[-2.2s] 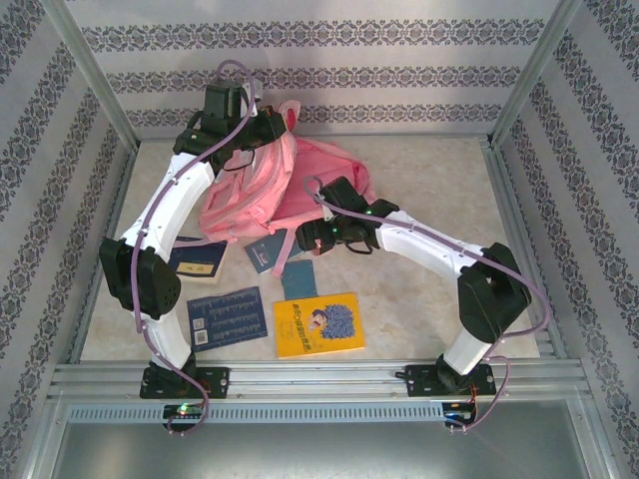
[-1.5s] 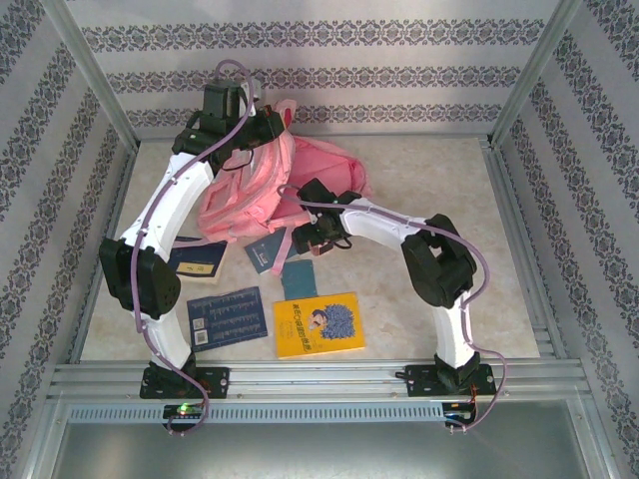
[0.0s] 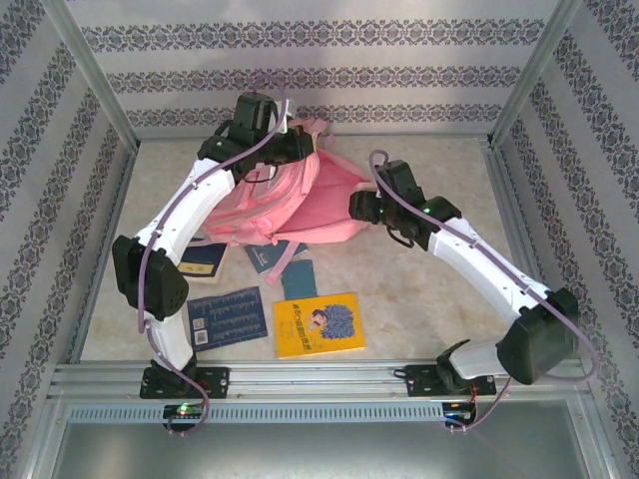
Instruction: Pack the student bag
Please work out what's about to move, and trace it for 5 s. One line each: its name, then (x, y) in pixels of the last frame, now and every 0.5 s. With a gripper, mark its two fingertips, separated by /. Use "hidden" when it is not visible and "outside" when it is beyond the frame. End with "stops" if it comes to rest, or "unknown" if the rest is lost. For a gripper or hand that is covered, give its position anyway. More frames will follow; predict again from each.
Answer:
small pinkish-red wallet: (358, 197) (314, 200) hidden hidden hidden hidden hidden hidden hidden hidden hidden
small teal wallet: (299, 279) (298, 281) (298, 281) (298, 281) (304, 282) (320, 282) (325, 278) (324, 271) (330, 267) (342, 261) (360, 259)
blue-grey and white notebook: (275, 249) (276, 250) (277, 250) (277, 250) (278, 255) (288, 258) stops
yellow picture book: (318, 325) (319, 327) (319, 327) (319, 327) (319, 327) (320, 329) (321, 329) (331, 320) (338, 313) stops
robot's left gripper: (313, 146)/(313, 146) (298, 143)/(298, 143) (294, 139)/(294, 139) (293, 136)/(293, 136) (296, 138)/(296, 138) (291, 131)/(291, 131) (293, 125)/(293, 125) stops
robot's right gripper: (357, 204)/(380, 206) (308, 190)/(324, 202) (273, 183)/(288, 198) (263, 201)/(285, 219) (297, 185)/(324, 195) (328, 238)/(334, 237) (315, 317)/(316, 316) (335, 303)/(336, 302) (328, 267)/(357, 258) (332, 261)/(358, 253) (357, 262)/(381, 266)

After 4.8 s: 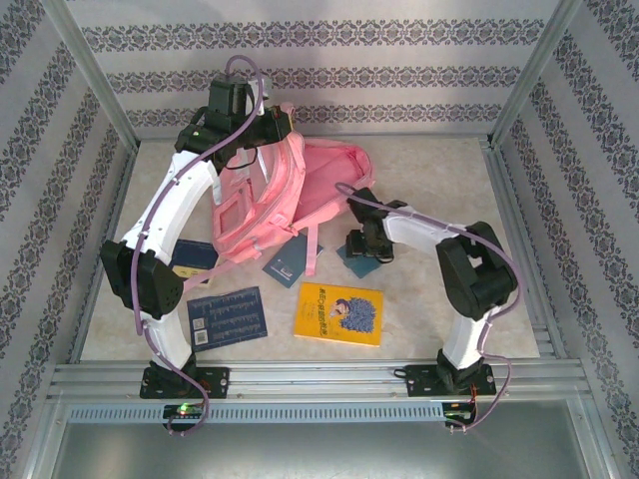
pink backpack: (286, 189) (286, 189) (286, 189) (286, 189) (288, 191) (294, 199) (297, 204) (297, 205) (297, 205) (295, 202) (292, 197)
small teal wallet: (359, 257) (361, 261) (361, 263) (362, 256) (371, 225) (344, 171) hidden hidden hidden hidden hidden
robot's left gripper: (288, 123)/(288, 123) (288, 123)/(288, 123) (289, 124)/(289, 124) (289, 124)/(290, 124) (293, 126)/(293, 126) (309, 139)/(309, 139) (304, 146)/(304, 146) (303, 145)/(304, 145) (300, 147)/(301, 147) (304, 151)/(304, 151) (316, 145)/(317, 145)
robot's right gripper: (354, 254)/(375, 254) (354, 256)/(385, 260) (353, 265)/(379, 269) (360, 258)/(368, 260) (377, 219)/(386, 220) (341, 171)/(348, 174) (305, 185)/(312, 190) (272, 200)/(294, 213) (308, 185)/(334, 194) (331, 249)/(339, 248) (292, 240)/(296, 241)

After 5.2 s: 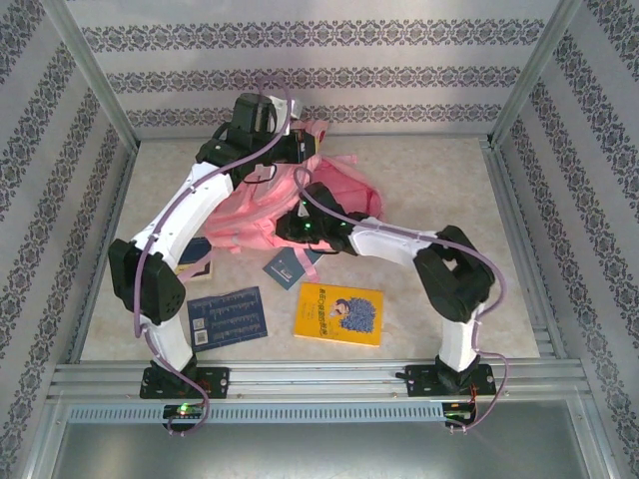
pink backpack: (291, 195) (288, 189) stops
blue-grey and white notebook: (294, 262) (294, 262) (294, 262) (294, 262) (302, 260) (312, 262) (318, 265) (317, 267) (316, 270) (315, 269) (317, 261)
robot's left gripper: (317, 145)/(317, 145) (309, 153)/(322, 152) (283, 195)/(297, 194) (258, 253)/(272, 249) (258, 264)/(273, 260) (274, 277)/(289, 274) (287, 265)/(301, 262) (287, 267)/(300, 264) (286, 267)/(299, 264) (286, 267)/(299, 265) (284, 262)/(299, 260)
robot's right gripper: (278, 229)/(281, 230) (298, 217)/(304, 219) (331, 229)/(340, 231) (299, 255)/(299, 255) (317, 258)/(318, 258) (332, 266)/(333, 266) (337, 246)/(354, 249) (328, 250)/(341, 253) (325, 259)/(335, 263) (317, 261)/(324, 266) (312, 262)/(315, 264)

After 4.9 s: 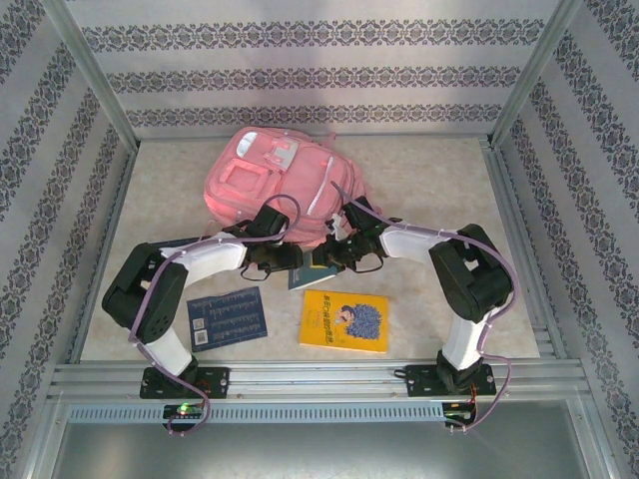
blue-grey and white notebook: (315, 267) (326, 237) (319, 212) (325, 209) (326, 207) (322, 197) (315, 182) (315, 173) (320, 174) (357, 196) (397, 234)
robot's left gripper: (286, 265)/(299, 263) (272, 239)/(293, 237) (292, 210)/(307, 201) (308, 203)/(319, 188) (318, 192)/(320, 189) (297, 182)/(298, 179) (285, 167)/(286, 164) (285, 159)/(285, 157) (295, 165)/(295, 162) (300, 162)/(307, 152) (322, 162)/(337, 159)
robot's right gripper: (311, 265)/(314, 267) (323, 237)/(327, 238) (330, 225)/(334, 220) (335, 221)/(336, 216) (333, 223)/(336, 210) (340, 235)/(361, 205) (364, 190)/(384, 189) (348, 165)/(356, 187) (324, 164)/(328, 180) (356, 171)/(357, 176) (403, 225)/(407, 228)

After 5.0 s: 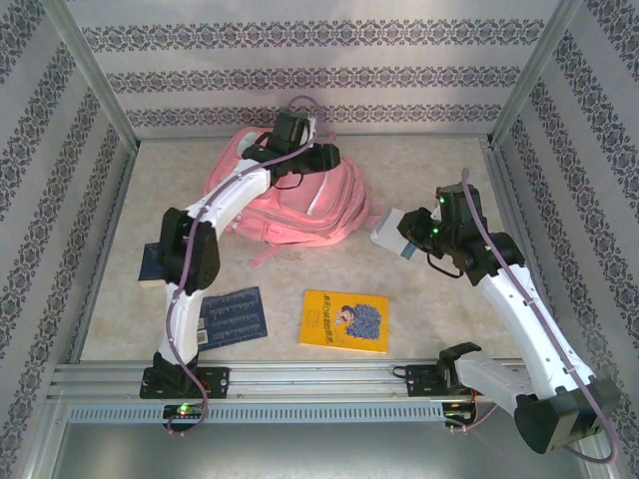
pink backpack: (286, 187) (286, 187) (286, 187) (286, 187) (287, 189) (294, 198) (303, 207) stops
blue-grey and white notebook: (397, 234) (411, 245) (408, 249) (407, 251) (405, 245) (391, 224) (369, 202) (362, 198) (362, 204) (362, 209) (360, 229)
robot's left gripper: (322, 161)/(337, 159) (331, 183)/(342, 182) (319, 181)/(334, 181) (318, 183)/(331, 182) (331, 189)/(331, 189) (323, 169)/(323, 169) (319, 181)/(332, 181) (341, 186)/(361, 192) (342, 188)/(358, 194) (342, 183)/(342, 183) (311, 154)/(311, 154)
robot's right gripper: (402, 224)/(407, 227) (416, 237)/(421, 240) (413, 240)/(418, 243) (411, 244)/(416, 247) (410, 240)/(414, 243) (401, 217)/(405, 220) (371, 191)/(372, 195) (366, 183)/(367, 188) (363, 184)/(364, 189) (367, 198)/(369, 202) (366, 222)/(369, 225)

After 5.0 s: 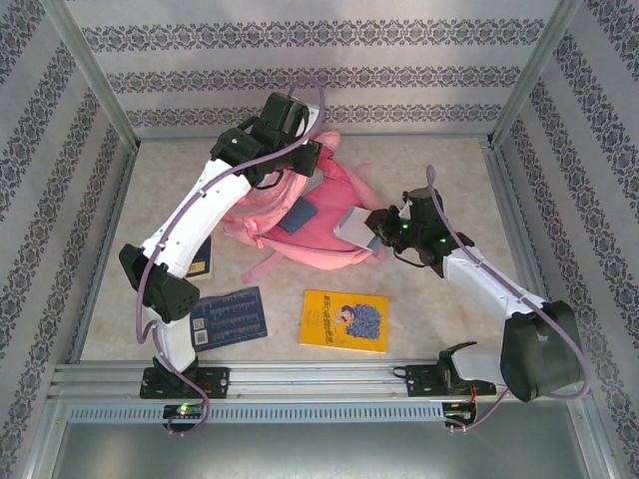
blue-grey and white notebook: (360, 229) (313, 203) hidden hidden hidden hidden hidden hidden hidden hidden hidden
yellow picture book: (344, 320) (344, 320) (344, 320) (344, 320) (344, 320) (344, 320) (344, 320) (353, 308) (365, 290) stops
robot's left gripper: (310, 154)/(311, 154) (308, 151)/(308, 151) (311, 152)/(312, 152) (308, 142)/(308, 142) (313, 145)/(313, 145) (322, 155)/(340, 157) (297, 219)/(312, 221) (296, 260)/(312, 264) (313, 272)/(328, 277) (335, 270)/(351, 277) (335, 272)/(352, 279)
robot's right gripper: (366, 221)/(368, 225) (321, 195)/(323, 199) (299, 169)/(301, 174) (286, 155)/(297, 172) (316, 169)/(333, 182) (383, 228)/(401, 236) (363, 302)/(364, 302) (372, 304)/(372, 304) (386, 256)/(397, 257) (397, 299)/(399, 300) (392, 313)/(394, 314)

